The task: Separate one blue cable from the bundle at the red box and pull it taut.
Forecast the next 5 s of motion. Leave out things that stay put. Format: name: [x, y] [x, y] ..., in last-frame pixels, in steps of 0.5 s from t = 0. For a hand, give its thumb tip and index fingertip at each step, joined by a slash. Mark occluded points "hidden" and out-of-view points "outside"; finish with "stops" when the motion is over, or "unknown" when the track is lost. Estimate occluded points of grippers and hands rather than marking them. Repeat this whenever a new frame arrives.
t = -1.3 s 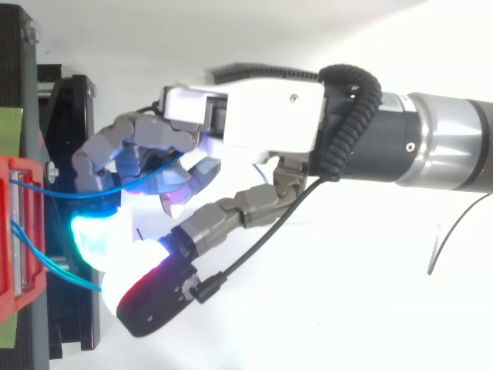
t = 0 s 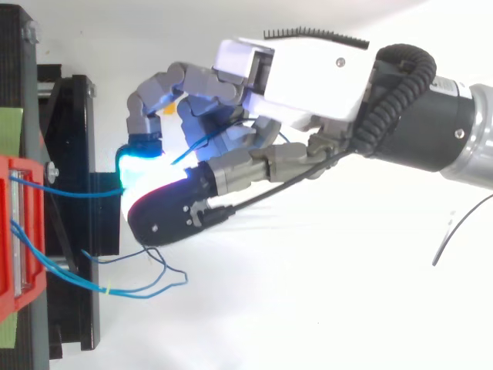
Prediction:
single blue cable: [152, 177] [153, 159] [156, 159] [157, 174] [153, 186] [152, 193] [151, 195] [149, 203] [150, 247] [160, 261] [166, 264]
blue cable bundle: [109, 271] [109, 271] [109, 271] [109, 271] [109, 271] [109, 271] [109, 271] [109, 271] [109, 271] [109, 275] [105, 283]
robot hand: [128, 217]/[139, 207] [121, 174]/[134, 173] [116, 173]/[129, 169] [118, 208]/[130, 192] [120, 230]/[131, 206] [120, 239]/[134, 214] [118, 240]/[133, 215] [118, 245]/[134, 222] [136, 281]/[150, 256] [188, 287]/[202, 269] [213, 294]/[224, 277]

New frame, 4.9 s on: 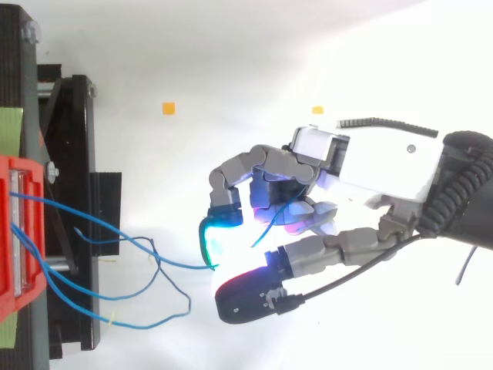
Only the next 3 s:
single blue cable: [167, 261] [161, 276] stops
robot hand: [215, 290]/[226, 274] [207, 312]/[216, 290] stops

